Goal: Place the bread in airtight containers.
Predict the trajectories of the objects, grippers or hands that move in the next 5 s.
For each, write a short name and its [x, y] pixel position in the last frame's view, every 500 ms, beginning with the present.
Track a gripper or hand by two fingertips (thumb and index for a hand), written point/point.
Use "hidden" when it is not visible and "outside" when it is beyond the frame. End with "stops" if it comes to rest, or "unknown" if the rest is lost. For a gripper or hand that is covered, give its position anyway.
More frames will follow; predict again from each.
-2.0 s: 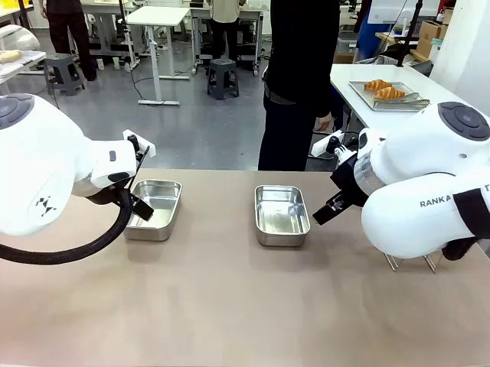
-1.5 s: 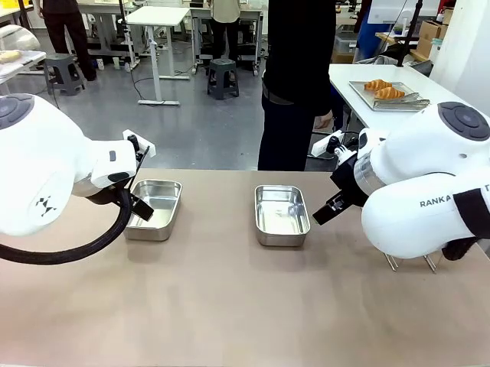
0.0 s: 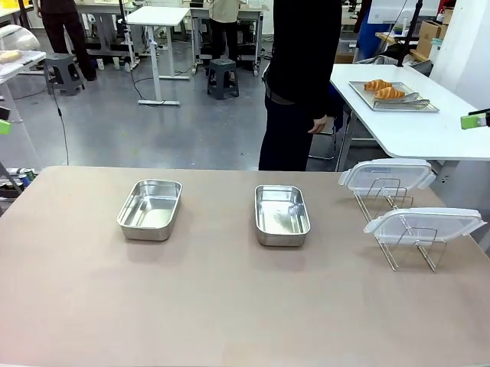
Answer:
croissant: [389, 93] [389, 93] [389, 93] [389, 93] [389, 93] [380, 84] [365, 70] [350, 55] [293, 67] [249, 74] [231, 82]
croissant: [377, 86] [377, 86] [377, 86] [377, 86] hidden hidden hidden [371, 54] [323, 66] [288, 75] [274, 86]
metal baking tray: [392, 96] [392, 96] [392, 96] [392, 96] [392, 96] [385, 88] [373, 75] [361, 61] [301, 72] [255, 80] [234, 90]
metal tongs: [402, 102] [402, 102] [402, 102] [402, 102] [402, 102] [387, 92] [363, 76] [339, 60] [268, 69] [216, 74] [188, 80]
hand on the left: [323, 127]/[312, 133] [324, 126]/[313, 132] [343, 117]/[334, 124] [374, 103]/[370, 110] [398, 98]/[396, 108] [383, 94]/[380, 103] [350, 79]/[347, 87] [317, 65]/[313, 70] [245, 69]/[240, 78] [197, 71]/[190, 79] [177, 74]/[169, 81]
hand on the right: outside outside outside outside outside outside outside [366, 48]/[375, 53] [333, 63]/[341, 68] [306, 71]/[313, 77] [298, 80]/[303, 90]
robot's right gripper: [468, 119]/[460, 123] [463, 129]/[459, 131] [466, 132]/[463, 134] stops

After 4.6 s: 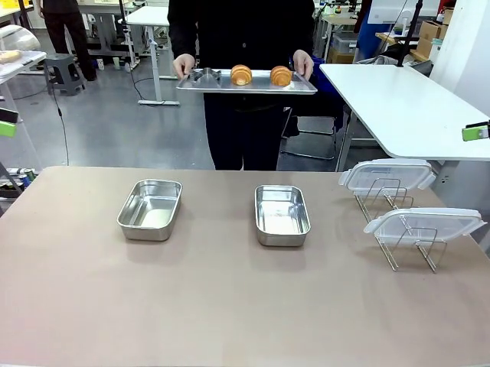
croissant: [241, 75] [229, 84] [217, 78] [211, 84] [212, 90] [225, 93] [225, 91] [223, 93] stops
croissant: [281, 76] [272, 89] [266, 81] [259, 86] [260, 90] [270, 96] stops
metal baking tray: [247, 81] [230, 93] [219, 86] [214, 92] [215, 97] [228, 100] [228, 97] [226, 99] [224, 100] [226, 101] [228, 101]
metal tongs: [206, 75] [184, 81] [168, 77] [164, 84] [165, 89] [181, 89] [184, 89] [182, 91] [180, 92] [183, 92] [185, 93]
hand on the left: [188, 72]/[181, 79] [174, 75]/[166, 81] [155, 69]/[145, 77] [144, 78]/[136, 85] [149, 83]/[141, 91] [166, 84]/[160, 91] [166, 83]/[160, 90] [164, 86]/[158, 92] [163, 89]/[156, 93] [165, 88]/[158, 93] [167, 88]/[161, 93]
hand on the right: [301, 72]/[308, 79] [297, 83]/[302, 93] [297, 69]/[299, 85] [289, 72]/[290, 89] [287, 76]/[292, 93] [294, 87]/[301, 99] [294, 91]/[299, 99] [291, 92]/[295, 99] stops
robot's left gripper: [14, 134]/[17, 119] [14, 134]/[17, 119] [14, 134]/[17, 119] [14, 134]/[17, 119] [14, 134]/[17, 119] [61, 120]/[57, 112] [121, 123]/[103, 121] [131, 137]/[107, 140] [134, 141]/[109, 143] [153, 176]/[125, 176] [151, 199]/[121, 198]
robot's right gripper: [466, 132]/[462, 135] [466, 132]/[462, 135] [466, 132]/[462, 135] [466, 132]/[462, 135] [466, 132]/[462, 135] [423, 117]/[415, 118] [355, 133]/[327, 140] [352, 170]/[320, 175] [349, 173]/[317, 179] [324, 203]/[289, 204] [322, 221]/[288, 221]

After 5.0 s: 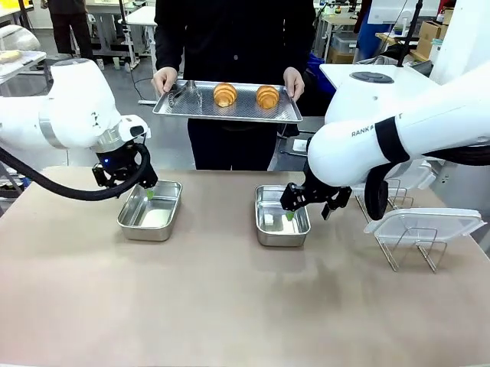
steel container: [150, 209] [150, 209] [150, 209] [148, 209] [146, 209] [148, 198] [151, 169] [153, 162] stops
steel container: [282, 216] [282, 216] [282, 216] [284, 215] [287, 215] [290, 205] [300, 172] stops
croissant: [224, 95] [220, 95] [219, 95] [219, 96] [218, 96] [217, 94] [216, 91] [214, 86] [214, 87] [215, 95] [216, 103]
croissant: [267, 97] [263, 98] [262, 98] [262, 99] [261, 99] [259, 97] [259, 93] [257, 87] [257, 87] [258, 94] [258, 103]
metal baking tray: [228, 101] [223, 101] [221, 102] [221, 102] [220, 102] [218, 100] [217, 97] [216, 92] [217, 92] [220, 101] [221, 109]
metal tongs: [185, 93] [180, 92] [178, 92] [177, 93] [175, 93] [174, 91] [172, 88] [171, 85] [174, 85] [190, 85] [210, 82]
hand on the left: [167, 88]/[161, 93] [163, 88]/[156, 93] [162, 89]/[155, 94] [161, 89]/[155, 94] [161, 89]/[155, 95] [160, 88]/[154, 94] [162, 85]/[154, 92] [159, 79]/[150, 87] [170, 79]/[155, 86] [199, 79]/[177, 83] [213, 72]/[196, 79]
hand on the right: [291, 94]/[296, 100] [286, 95]/[292, 101] [285, 95]/[290, 102] [283, 95]/[290, 102] [282, 95]/[289, 102] [282, 94]/[289, 101] [284, 91]/[289, 98] [283, 86]/[287, 94] [281, 85]/[286, 93] [281, 91]/[287, 99] [282, 99]/[287, 106]
robot's left gripper: [151, 199]/[121, 198] [145, 208]/[113, 206] [135, 210]/[123, 209] [128, 210]/[127, 210] [129, 209]/[127, 209] [130, 200]/[128, 200] [134, 169]/[132, 169] stops
robot's right gripper: [322, 221]/[288, 221] [323, 231]/[289, 230] [315, 225]/[302, 224] [308, 224]/[307, 224] [308, 223]/[307, 223] [310, 217]/[308, 216] [326, 176]/[323, 176] stops

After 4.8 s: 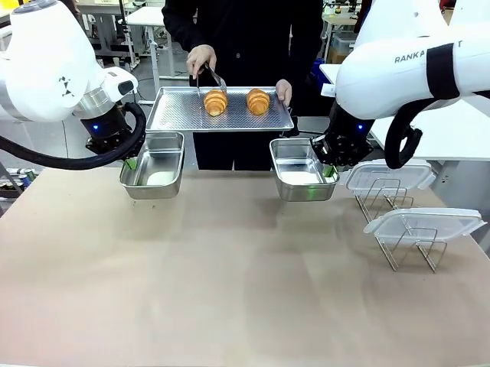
steel container: [153, 165] [153, 165] [153, 165] [153, 165] [153, 165] [150, 170] [134, 191] [119, 213] [123, 225] stops
croissant: [215, 102] [217, 104] [181, 131] [162, 157] [160, 169] [157, 173] [142, 195] [126, 216] [130, 228] stops
croissant: [257, 102] [260, 104] [263, 104] [267, 104] [269, 105] [266, 105] [250, 103] [234, 101] [243, 99] [256, 94] [253, 94]
metal baking tray: [220, 109] [222, 111] [227, 112] [232, 113] [235, 114] [230, 114] [211, 109] [192, 105] [201, 102] [216, 99] [212, 98]
metal tongs: [208, 79] [212, 87] [178, 107] [161, 127] [175, 114] [190, 98] [171, 96] [152, 94] [161, 93] [177, 90] [218, 72]
hand on the left: [212, 70]/[194, 77] [214, 75]/[199, 83] [185, 88]/[165, 97] [172, 107]/[149, 115] [183, 102]/[163, 108] [193, 90]/[175, 96] [169, 87]/[149, 96] [144, 84]/[123, 96] [141, 88]/[129, 95] [183, 86]/[157, 88] [219, 67]/[203, 77]
hand on the right: [281, 98]/[286, 106] [283, 100]/[289, 108] [286, 100]/[291, 106] [289, 98]/[294, 105] [291, 99]/[296, 106] [288, 100]/[293, 107] [273, 100]/[278, 107] [257, 99]/[263, 108] [269, 97]/[274, 106] [281, 93]/[286, 101] [278, 93]/[283, 102]
robot's left gripper: [134, 167]/[132, 168] [134, 167]/[132, 168] [134, 167]/[132, 168] [134, 167]/[132, 168] [134, 167]/[132, 168] [134, 168]/[132, 168] [110, 186]/[108, 186] [99, 215]/[96, 216] [105, 229]/[103, 229] [111, 224]/[99, 225] [106, 176]/[80, 173]

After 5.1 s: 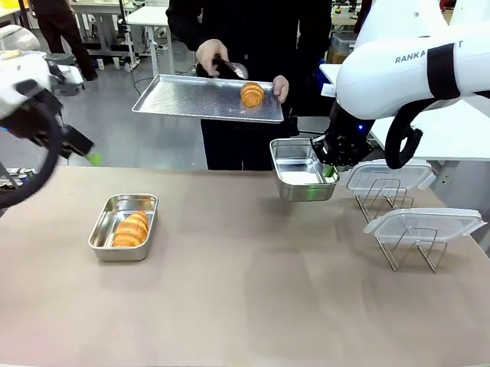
steel container: [303, 170] [303, 170] [303, 170] [303, 170] [303, 170] [300, 176] [292, 192] [285, 208] [280, 218] stops
croissant: [252, 95] [265, 106] [278, 117] [292, 140] [297, 166] [291, 175] [284, 192] [277, 208] [273, 218] stops
metal baking tray: [211, 99] [215, 98] [219, 98] [225, 98] [230, 100] [228, 102] [228, 99] [228, 95] [249, 90] [300, 83] [351, 76]
metal tongs: [227, 68] [245, 80] [262, 93] [279, 115] [266, 114] [225, 83] [208, 85] [191, 87] [181, 89] hidden hidden
hand on the left: [226, 62]/[213, 75] [241, 69]/[228, 83] [256, 75]/[243, 90] [273, 93]/[258, 108] [262, 96]/[246, 111] [223, 74]/[207, 86] [207, 77]/[190, 89] [191, 81]/[174, 92] [211, 82]/[195, 92] [285, 81]/[272, 89] [359, 79]/[350, 85]
hand on the right: [276, 93]/[281, 102] [280, 93]/[285, 101] [283, 93]/[289, 100] [288, 93]/[293, 99] [290, 94]/[295, 101] [287, 94]/[293, 101] [284, 90]/[290, 96] [281, 86]/[288, 91] [279, 83]/[286, 89] outside outside
robot's left gripper: [99, 165]/[73, 159] [15, 149]/[16, 131] outside stops
robot's right gripper: [328, 176]/[326, 176] [328, 176]/[326, 176] [328, 176]/[326, 176] [328, 176]/[326, 176] [328, 176]/[326, 176] [328, 177]/[326, 176] [312, 201]/[310, 201] [301, 223]/[299, 222] [315, 224]/[290, 222] [324, 196]/[291, 192] [324, 123]/[294, 116]

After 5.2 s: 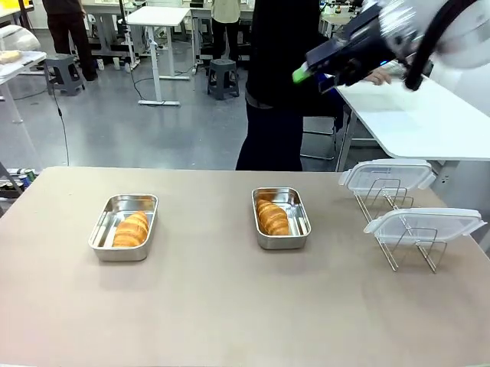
metal baking tray: [371, 73] [399, 92] [401, 96] stops
hand on the left: [389, 79]/[381, 83] [417, 97]/[413, 105] [414, 93]/[410, 103] [407, 100]/[400, 109] [326, 119]/[320, 126] [320, 129]/[312, 135] [324, 126]/[315, 133] [327, 136]/[318, 142] [303, 128]/[297, 134] [250, 109]/[247, 116] [228, 113]/[227, 120]
hand on the right: outside outside outside outside outside outside outside outside [320, 105]/[322, 109] [316, 110]/[314, 116] [309, 115]/[307, 120]
robot's right gripper: [318, 94]/[294, 82] [381, 119]/[385, 115] [376, 117]/[379, 121] [375, 122]/[378, 126] [375, 120]/[379, 124] [380, 130]/[387, 141] [424, 164]/[458, 191] [423, 196]/[452, 230] [421, 206]/[443, 241] [415, 202]/[432, 236] [418, 215]/[422, 223]

